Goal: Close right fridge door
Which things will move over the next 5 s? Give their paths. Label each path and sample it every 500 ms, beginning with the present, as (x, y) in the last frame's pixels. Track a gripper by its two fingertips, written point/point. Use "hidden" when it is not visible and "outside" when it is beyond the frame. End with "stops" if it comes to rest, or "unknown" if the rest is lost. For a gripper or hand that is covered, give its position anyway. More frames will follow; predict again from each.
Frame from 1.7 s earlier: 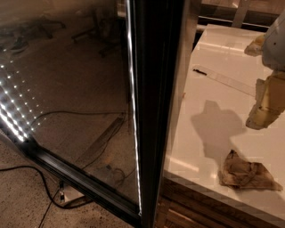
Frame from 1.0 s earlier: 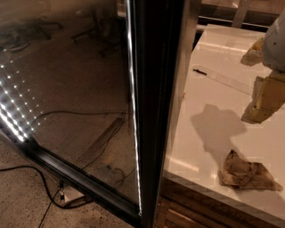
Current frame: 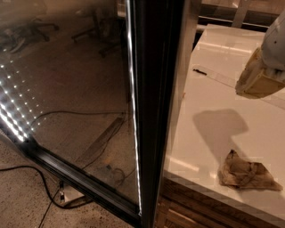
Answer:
glass fridge door with steel frame: (98, 89) (98, 89) (98, 89) (98, 89) (98, 89) (98, 89) (98, 89) (98, 89) (98, 89) (121, 87) (126, 86)
robot gripper with yellow padded fingers: (236, 89)/(237, 93) (236, 96)/(237, 100) (228, 102)/(229, 106) (215, 105)/(216, 109) (200, 107)/(201, 110) (187, 113)/(188, 117) (177, 122)/(177, 127) (175, 131)/(174, 135) (172, 139)/(171, 143) (177, 149)/(176, 154) (171, 147)/(171, 152)

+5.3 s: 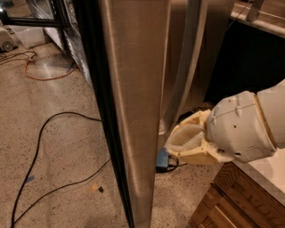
glass fridge door with steel frame: (136, 85) (106, 87) (76, 89) (78, 89) (87, 87) (85, 86) (78, 85) (74, 83) (71, 82) (77, 81) (96, 76)
robot gripper with yellow padded fingers: (165, 146)/(166, 150) (154, 149)/(155, 155) (143, 153)/(144, 159) (135, 151)/(135, 158) (123, 147)/(123, 153) (114, 143)/(114, 149) (99, 142)/(98, 148) (93, 136)/(92, 141) (80, 118)/(79, 123) (72, 107)/(72, 112) (71, 108)/(71, 113)

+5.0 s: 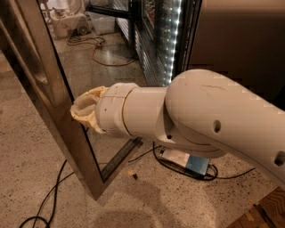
glass fridge door with steel frame: (96, 76) (95, 76) (95, 76) (91, 77) (91, 82) (93, 86) (99, 86) (105, 85) (91, 91) (121, 85) (137, 86)
robot gripper with yellow padded fingers: (71, 108)/(71, 113) (72, 101)/(72, 106) (73, 94)/(73, 98) (71, 88)/(71, 93) stops

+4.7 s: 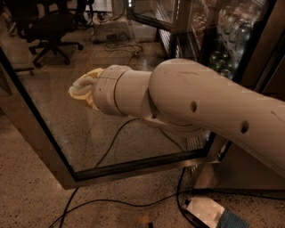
glass fridge door with steel frame: (131, 85) (140, 87) (149, 89) (161, 92) (171, 98) (178, 102) (179, 102) (180, 102) (182, 101) (184, 100) (185, 100)
robot gripper with yellow padded fingers: (69, 88)/(69, 93) (71, 88)/(70, 93) (72, 88)/(71, 93) (72, 88)/(72, 93) (71, 88)/(71, 92) (71, 87)/(70, 92) (73, 86)/(73, 91) (86, 88)/(86, 92) (99, 89)/(98, 93) (108, 90)/(108, 94) (111, 90)/(110, 95)

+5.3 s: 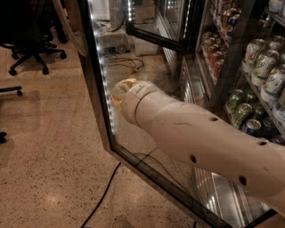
glass fridge door with steel frame: (185, 100) (188, 100) (191, 99) (195, 98) (194, 98) (194, 98) (201, 99) (208, 100) (209, 100) (201, 99) (198, 96)
robot gripper with yellow padded fingers: (112, 91)/(112, 95) (117, 89)/(117, 94) (125, 87)/(124, 91) (128, 82)/(128, 86) (128, 82)/(128, 86) (128, 81)/(128, 86) (129, 81)/(128, 85) (128, 81)/(128, 86) (129, 81)/(128, 86) (127, 81)/(126, 85) (125, 81)/(124, 85)

